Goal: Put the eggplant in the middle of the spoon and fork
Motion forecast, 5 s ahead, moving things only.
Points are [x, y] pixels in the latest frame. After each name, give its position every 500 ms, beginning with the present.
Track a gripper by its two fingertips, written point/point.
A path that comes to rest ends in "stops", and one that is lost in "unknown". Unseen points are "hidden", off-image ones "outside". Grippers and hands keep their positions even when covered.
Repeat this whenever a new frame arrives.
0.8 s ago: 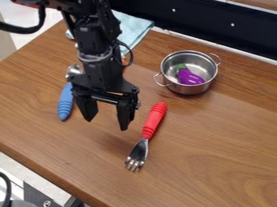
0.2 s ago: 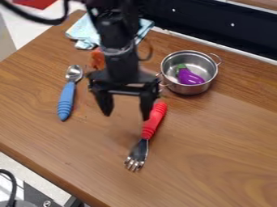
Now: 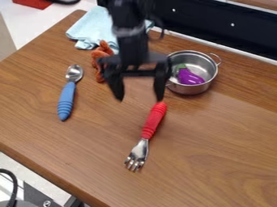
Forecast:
purple toy eggplant: [190, 76] [190, 76] [190, 76] [190, 76] [190, 76] [190, 76] [191, 77] [193, 78] [195, 64] [187, 60] [131, 91]
black robot gripper: [120, 101]/[159, 102] [152, 79]/[187, 72] [171, 69]/[203, 58] [172, 75]/[203, 65] [173, 81]/[202, 73] [176, 84]/[200, 76] [179, 85]/[197, 77] [181, 85]/[197, 77] [181, 69]/[199, 62] [170, 64]/[194, 57] [118, 89]/[145, 91]

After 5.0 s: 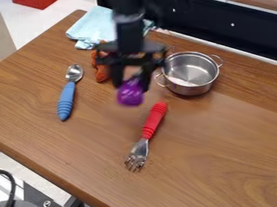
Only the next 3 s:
purple toy eggplant: [131, 91] [101, 125] [96, 134] stops
black robot gripper: [118, 89]/[145, 91] [94, 122]/[115, 127] [86, 129]/[108, 135] [81, 124]/[110, 130] [79, 108]/[113, 113] [96, 94]/[133, 96] [85, 86]/[122, 86]

